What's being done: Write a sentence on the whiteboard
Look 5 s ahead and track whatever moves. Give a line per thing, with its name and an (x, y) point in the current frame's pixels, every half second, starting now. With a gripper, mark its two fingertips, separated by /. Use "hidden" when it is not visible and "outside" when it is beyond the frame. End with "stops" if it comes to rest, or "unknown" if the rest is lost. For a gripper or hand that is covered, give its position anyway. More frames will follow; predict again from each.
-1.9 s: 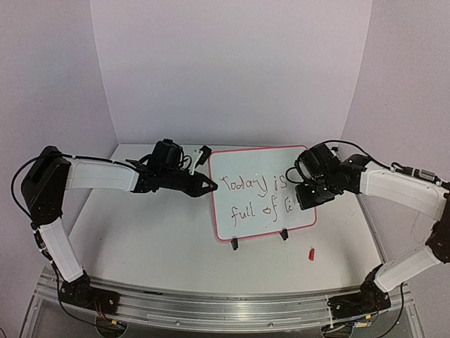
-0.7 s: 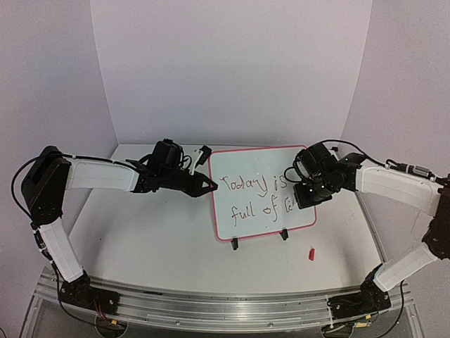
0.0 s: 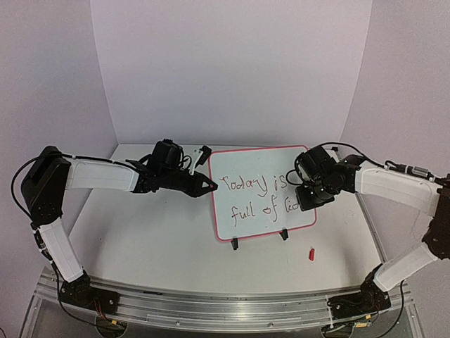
red-framed whiteboard: (262, 192) (262, 192) (262, 192) (262, 192) (262, 192) (262, 192) (262, 192) (262, 192) (262, 192) (263, 191) (267, 181)
wire easel stand with black feet: (257, 218) (257, 218) (257, 218) (257, 218) (257, 218) (257, 218) (257, 218) (257, 218) (257, 218) (257, 218) (260, 206)
white marker pen: (304, 200) (304, 200) (303, 205) (303, 205) (306, 188) (307, 188) (308, 191) (309, 195) (309, 200) (309, 193) (311, 196)
robot's left gripper: (212, 187)/(214, 188) (212, 186)/(214, 187) (211, 187)/(213, 188) (211, 187)/(213, 188) (211, 187)/(213, 188) (212, 186)/(214, 187) (212, 186)/(214, 187) (212, 186)/(214, 187) (212, 186)/(214, 187) (211, 185)/(213, 186) (207, 178)/(209, 179)
robot's right gripper: (304, 202)/(305, 201) (304, 199)/(305, 199) (304, 214)/(306, 213) (302, 209)/(303, 209) (305, 187)/(307, 186) (306, 185)/(308, 185) (307, 187)/(308, 186) (308, 200)/(309, 199) (308, 202)/(310, 201) (308, 193)/(309, 193) (308, 191)/(310, 191)

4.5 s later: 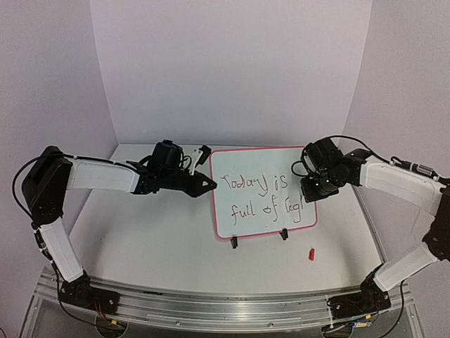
red-framed whiteboard: (263, 191) (267, 180) (282, 176) (297, 180) stops
wire easel stand with black feet: (257, 218) (260, 205) (253, 203) (243, 219) stops
white marker pen: (309, 193) (311, 197) (316, 190) (328, 170) (325, 188) (320, 205) (339, 211) (358, 216) (373, 221) (375, 223) (376, 225)
robot's left gripper: (211, 185)/(213, 186) (207, 178)/(209, 179) (191, 197)/(192, 197) (167, 164)/(189, 168) (148, 162)/(174, 159) (155, 173)/(179, 172) (207, 162)/(230, 163) (281, 218)/(307, 231) (283, 236)/(308, 245) (286, 243)/(311, 251) (288, 244)/(309, 251)
robot's right gripper: (308, 193)/(309, 193) (308, 191)/(310, 191) (312, 200)/(313, 199) (323, 168)/(325, 168) (321, 187)/(322, 187) (313, 204)/(314, 205) (345, 213)/(347, 213) (369, 214)/(370, 214) (371, 220)/(373, 220) (373, 221)/(375, 221) (374, 222)/(376, 222)

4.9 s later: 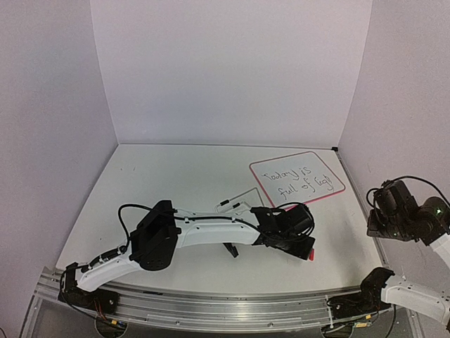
white marker pen: (376, 225) (374, 223) (371, 221) (372, 220) (373, 221) (373, 221) (354, 216) (334, 211) (309, 198) (297, 202) (295, 211)
red marker cap: (311, 254) (311, 254) (311, 254) hidden hidden hidden hidden (272, 227) (263, 224) (255, 223) (253, 226)
robot's left gripper: (287, 244)/(309, 251) (287, 243)/(310, 252) (300, 213)/(324, 221) (300, 246)/(320, 256) (302, 253)/(317, 265) (307, 252)/(317, 261) (304, 247)/(306, 248) (272, 250)/(273, 251) (254, 220)/(255, 223) (251, 222)/(252, 225) (249, 226)/(249, 229)
robot's right gripper: (374, 222)/(376, 222) (369, 225)/(371, 225) (359, 222)/(360, 222) (368, 217)/(369, 217) (367, 220)/(368, 220) (368, 221)/(369, 221) (370, 220)/(371, 221) (350, 219)/(351, 220) (304, 194)/(304, 194) (299, 203)/(299, 203) (298, 210)/(298, 211)

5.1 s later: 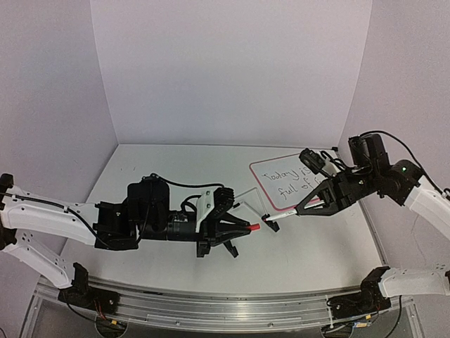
white marker pen: (295, 212) (293, 213) (293, 214) (292, 215) (292, 217) (291, 219) (288, 228) (283, 240) (277, 249) (271, 260) (278, 252)
red marker cap: (253, 227) (253, 228) (254, 229) (255, 229) (255, 230) (259, 230) (262, 237) (261, 248) (257, 257) (254, 269) (263, 259)
robot's left gripper: (249, 226)/(249, 229) (248, 226)/(249, 229) (249, 226)/(249, 229) (251, 228)/(251, 231) (250, 228)/(251, 231) (252, 230)/(253, 233) (259, 228)/(260, 231) (261, 246)/(261, 249) (258, 257)/(258, 259) (254, 270)/(254, 272) (267, 253)/(267, 259)
robot's right gripper: (298, 211)/(297, 211) (297, 211)/(296, 212) (296, 212)/(296, 213) (296, 214)/(296, 215) (296, 216)/(295, 217) (295, 218)/(294, 219) (291, 222)/(291, 223) (279, 240)/(279, 241) (271, 251)/(272, 251) (264, 264)/(265, 264) (268, 254)/(269, 254)

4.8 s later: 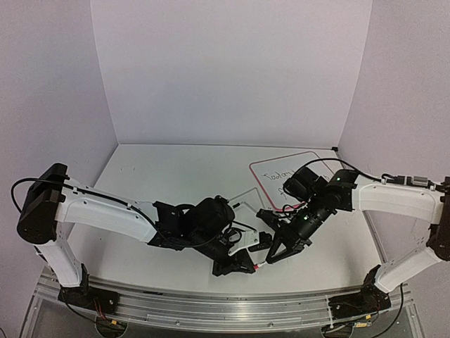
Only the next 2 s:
white marker pen: (271, 259) (293, 238) (316, 216) (311, 225) (303, 239)
red marker cap: (255, 268) (279, 241) (303, 213) (302, 217) (297, 225)
robot's left gripper: (256, 267)/(256, 269) (276, 214)/(279, 246) (242, 180)/(265, 212) (184, 184)/(218, 185) (175, 190)/(208, 187)
robot's right gripper: (267, 261)/(268, 261) (275, 240)/(276, 240) (314, 213)/(315, 212) (307, 225)/(309, 225) (300, 236)/(317, 232)

